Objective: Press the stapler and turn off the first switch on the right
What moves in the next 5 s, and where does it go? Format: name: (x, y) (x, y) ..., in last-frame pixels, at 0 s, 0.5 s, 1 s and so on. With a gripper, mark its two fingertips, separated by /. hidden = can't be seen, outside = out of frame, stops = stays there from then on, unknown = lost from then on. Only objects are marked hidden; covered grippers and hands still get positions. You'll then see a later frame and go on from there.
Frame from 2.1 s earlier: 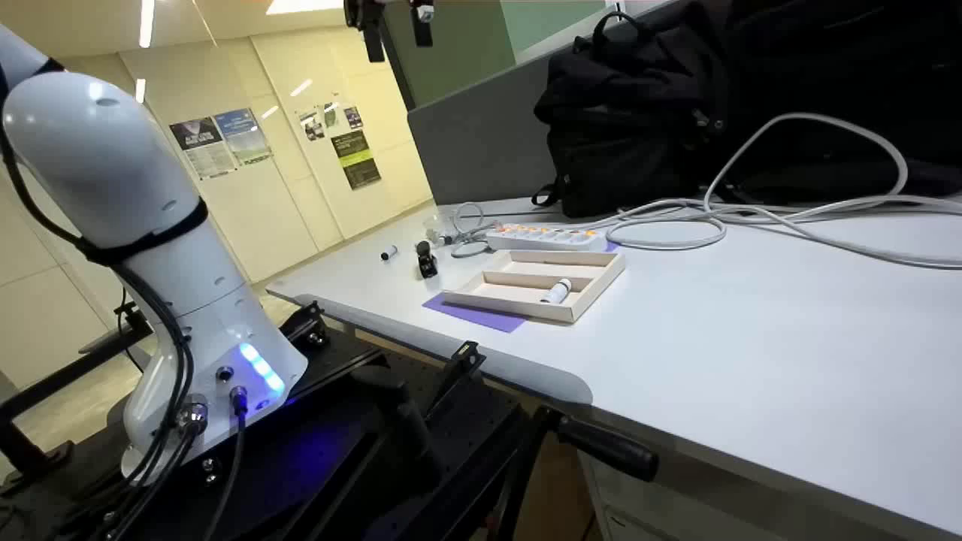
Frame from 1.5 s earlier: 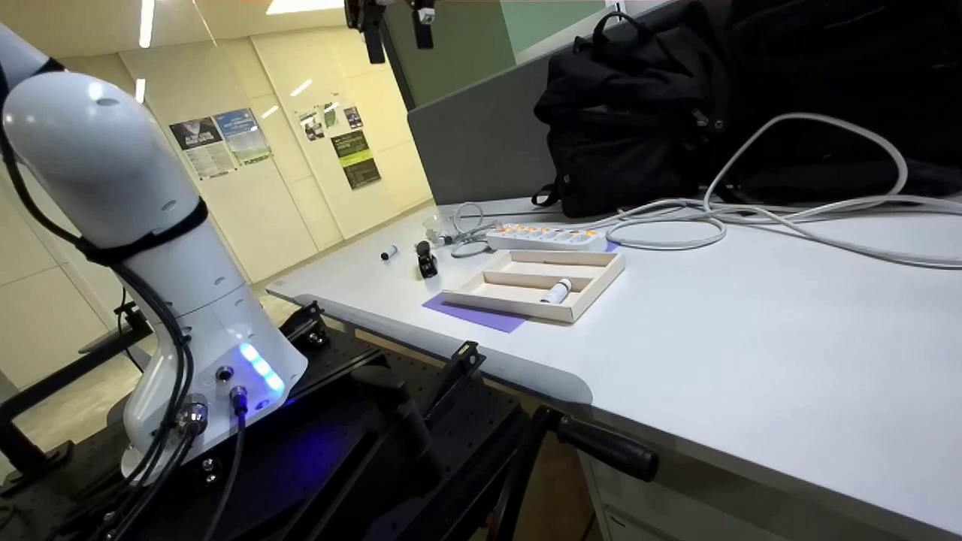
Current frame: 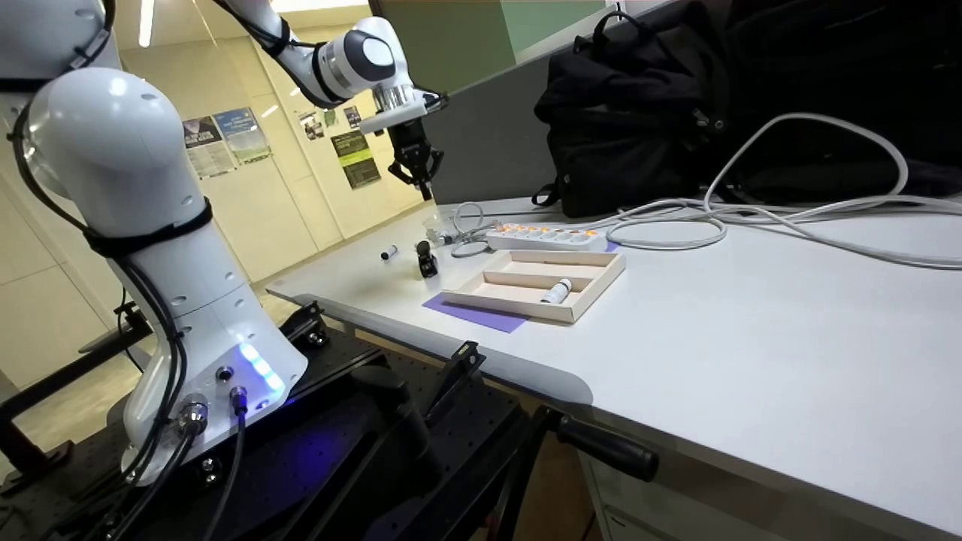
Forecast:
gripper: (429, 198)/(429, 198) (430, 198)/(430, 198) (431, 215)/(431, 215) (425, 227)/(425, 227) (424, 236)/(423, 236) (425, 245)/(425, 245) (426, 247)/(426, 247) (426, 250)/(425, 250) (437, 210)/(437, 210) (500, 176)/(500, 176) (562, 170)/(562, 170)

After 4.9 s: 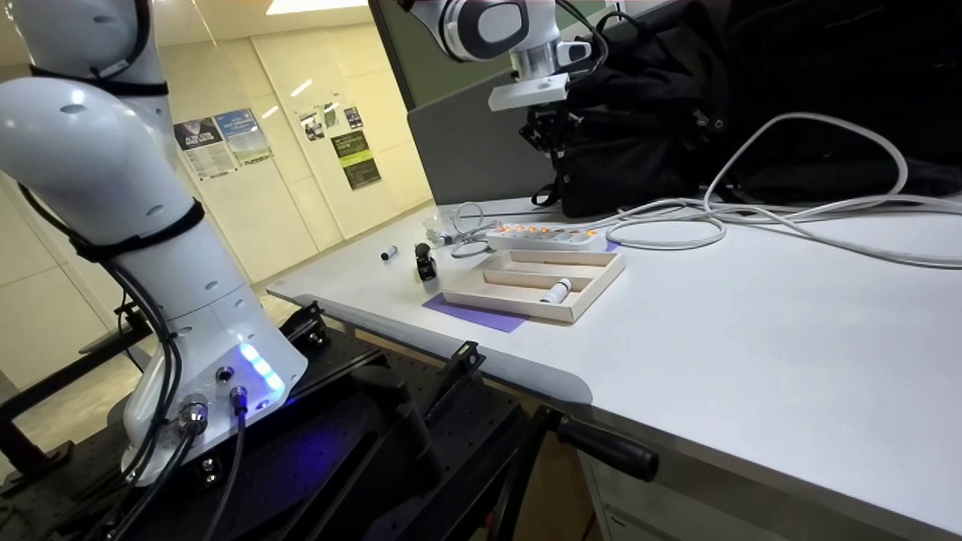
gripper: (558, 167)/(558, 167) (569, 190)/(568, 190) (571, 198)/(571, 198) (590, 216)/(590, 216) (601, 227)/(600, 227) (595, 228)/(595, 228) (595, 228)/(595, 228) (595, 231)/(595, 231) (596, 228)/(596, 228) (587, 228)/(587, 228) (577, 226)/(577, 226)

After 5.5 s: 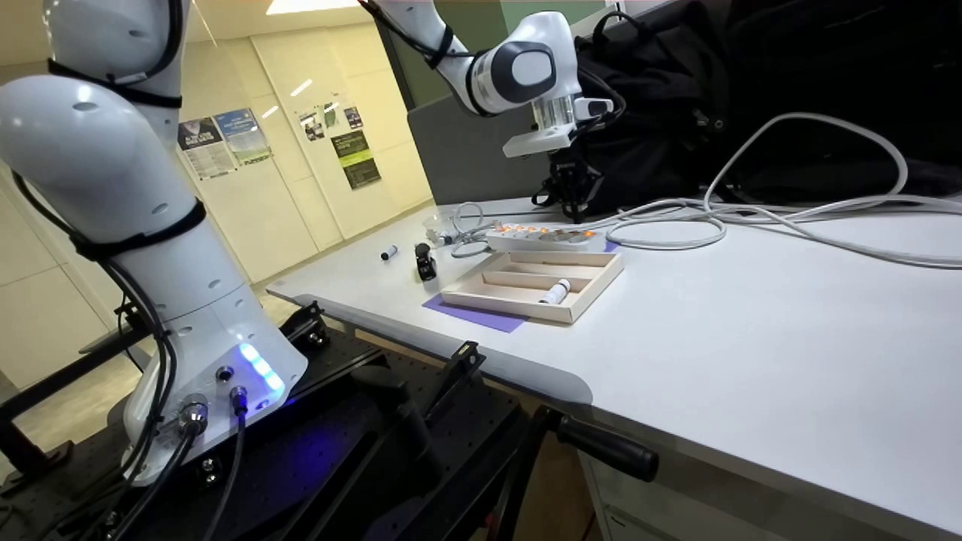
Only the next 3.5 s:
gripper: (581, 221)/(581, 221) (589, 222)/(589, 222) (586, 229)/(586, 229) (588, 228)/(588, 228) (592, 230)/(591, 230) (591, 230)/(591, 230) (591, 230)/(591, 230) (574, 195)/(574, 195)

